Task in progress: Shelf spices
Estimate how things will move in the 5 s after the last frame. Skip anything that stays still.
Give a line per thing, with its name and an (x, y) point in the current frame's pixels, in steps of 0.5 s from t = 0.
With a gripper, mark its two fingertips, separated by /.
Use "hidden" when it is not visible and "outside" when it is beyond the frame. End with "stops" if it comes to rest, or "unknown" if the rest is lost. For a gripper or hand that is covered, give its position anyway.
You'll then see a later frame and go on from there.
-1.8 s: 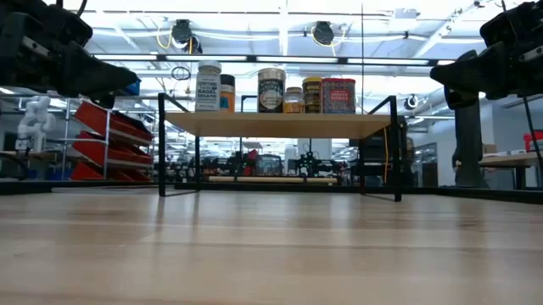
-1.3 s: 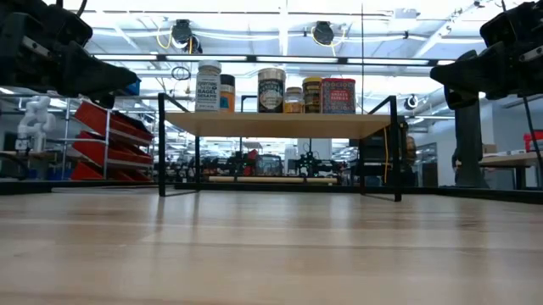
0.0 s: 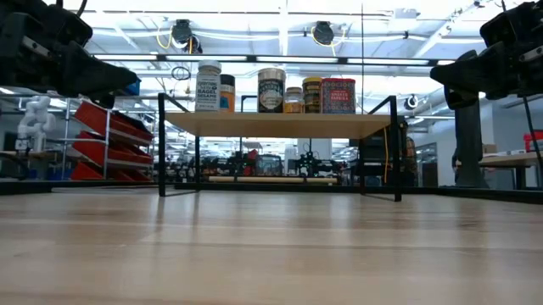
robot's right gripper: (430, 75)/(430, 75) (430, 75)/(430, 75) (430, 75)/(430, 75) (430, 75)/(430, 75) (430, 75)/(430, 75) (430, 75)/(430, 75) (430, 75)/(430, 75) (429, 75)/(429, 75) (429, 75)/(429, 75) (429, 68)/(429, 68) (435, 2)/(435, 2)

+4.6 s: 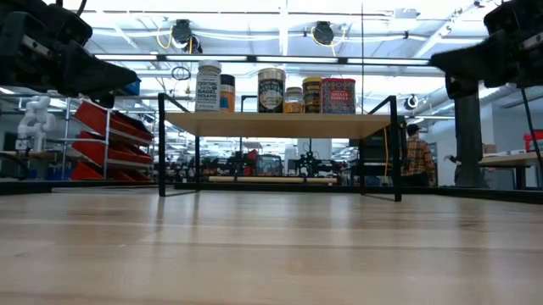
robot's left gripper: (135, 79)/(135, 79) (135, 81)/(135, 80) (135, 80)/(135, 80) (135, 79)/(135, 79) (136, 71)/(136, 71) outside outside outside outside outside (225, 0)/outside
robot's right gripper: (431, 58)/(431, 58) outside outside outside outside outside outside outside outside outside (366, 8)/(366, 8)

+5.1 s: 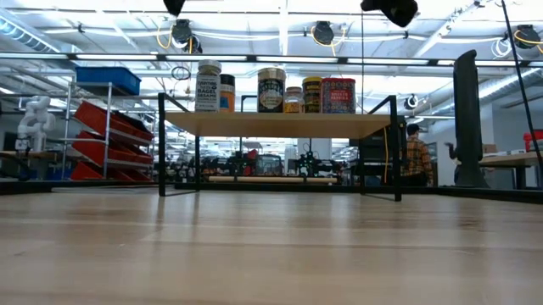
smoked paprika tin: (339, 97) (339, 97) (339, 97) (339, 97) (339, 97) (339, 97) (340, 95) (343, 72) (356, 23) (402, 12) (436, 70)
robot's right gripper: (361, 8)/(361, 8) (340, 13)/(341, 17) (344, 33)/(343, 41) (340, 49)/(337, 63) (343, 78)/(340, 88) (341, 89)/(337, 99) (346, 87)/(343, 94) (353, 67)/(350, 76) outside/(358, 11) outside (453, 65)/(439, 81)

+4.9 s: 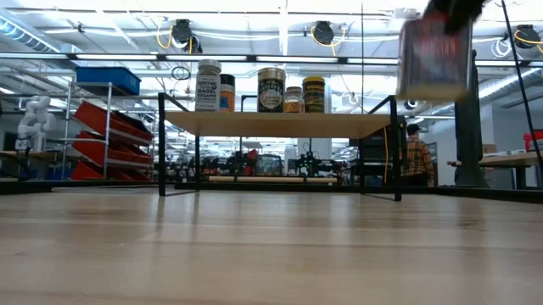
smoked paprika tin: (434, 58) (441, 114) (447, 160) (451, 166) (457, 172) stops
robot's left gripper: outside outside (206, 1)/outside (208, 5)/outside (208, 4)/outside (195, 2)/outside (197, 39)/(198, 30) (207, 66)/(208, 61) (204, 49)/(205, 42) (202, 68)/(205, 60) (208, 90)/(210, 84)
robot's right gripper: (450, 40)/(436, 60) (456, 115)/(444, 124) (462, 147)/(448, 151) (463, 148)/(449, 152) (472, 148)/(450, 153) (451, 83)/(432, 103) (398, 17)/(387, 41) (394, 3)/(383, 30) stops

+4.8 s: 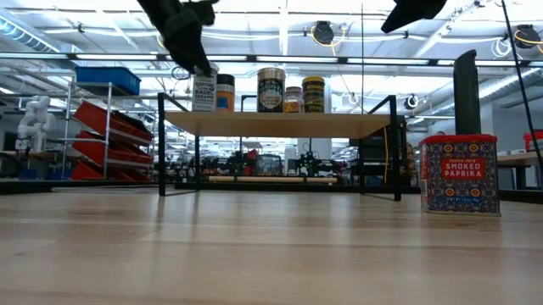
bagel sesame seasoning jar: (204, 87) (204, 87) (204, 87) (205, 87) (202, 75) (181, 45) (141, 38) (120, 88) (135, 114) (151, 140) (165, 154)
robot's left gripper: (206, 82)/(209, 75) (207, 82)/(209, 74) (207, 83)/(208, 76) (207, 82)/(208, 77) (202, 74)/(202, 69) (189, 38)/(186, 23) (158, 36)/(150, 12) (139, 80)/(129, 64) (137, 128)/(129, 128) (164, 124)/(158, 123) (178, 138)/(173, 137)

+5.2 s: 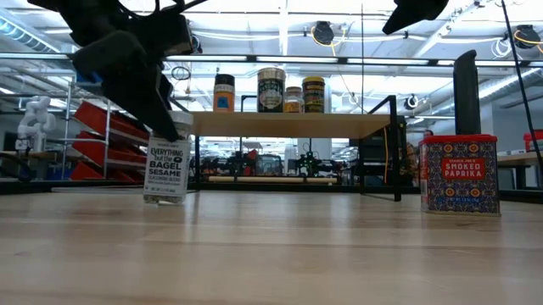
orange spice bottle with black cap: (225, 94) (225, 94) (225, 94) (225, 94) (225, 94) (225, 94) (225, 94) (225, 92) (224, 88) (223, 83) (222, 80)
robot's left gripper: (179, 139)/(174, 138) (179, 140)/(170, 139) (182, 124)/(172, 116) (188, 95)/(178, 74) (208, 26)/(213, 21) (212, 16)/(221, 15) (218, 52)/(221, 44) (225, 80)/(229, 76) (227, 91)/(230, 86) (228, 87)/(230, 84) (227, 35)/(225, 22)
robot's right gripper: (396, 6)/(385, 32) (396, 6)/(385, 32) (396, 6)/(385, 32) (396, 6)/(385, 32) (396, 6)/(385, 32) (396, 6)/(385, 32) (396, 6)/(385, 32) (396, 6)/(385, 32) (394, 8)/(383, 32) (384, 9)/(378, 30) outside

